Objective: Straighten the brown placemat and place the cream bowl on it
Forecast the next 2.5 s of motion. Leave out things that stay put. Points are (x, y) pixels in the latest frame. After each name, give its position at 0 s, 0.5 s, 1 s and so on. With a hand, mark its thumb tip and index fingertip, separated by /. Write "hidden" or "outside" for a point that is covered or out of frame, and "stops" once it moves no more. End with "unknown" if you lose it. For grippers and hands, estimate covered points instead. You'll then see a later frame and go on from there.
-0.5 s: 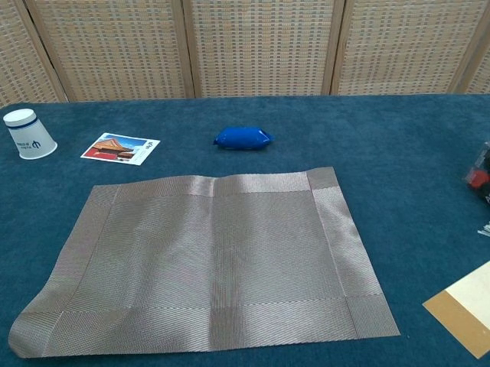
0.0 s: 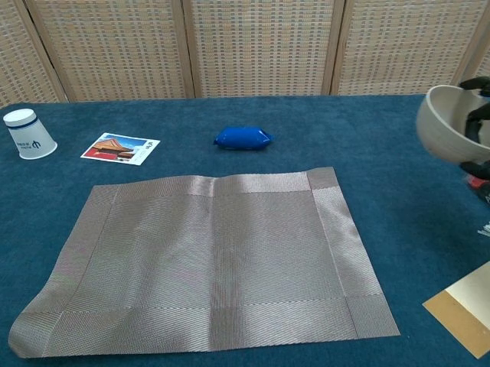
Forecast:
cream bowl: (459, 125) (367, 169) (313, 203) (288, 214) (269, 229) (268, 231)
five-fingered robot hand: (462, 165)/(473, 143) (369, 208)/(374, 187) (316, 243)/(320, 223) (291, 255)/(295, 235) (278, 266)/(284, 245) (301, 255)/(284, 198)

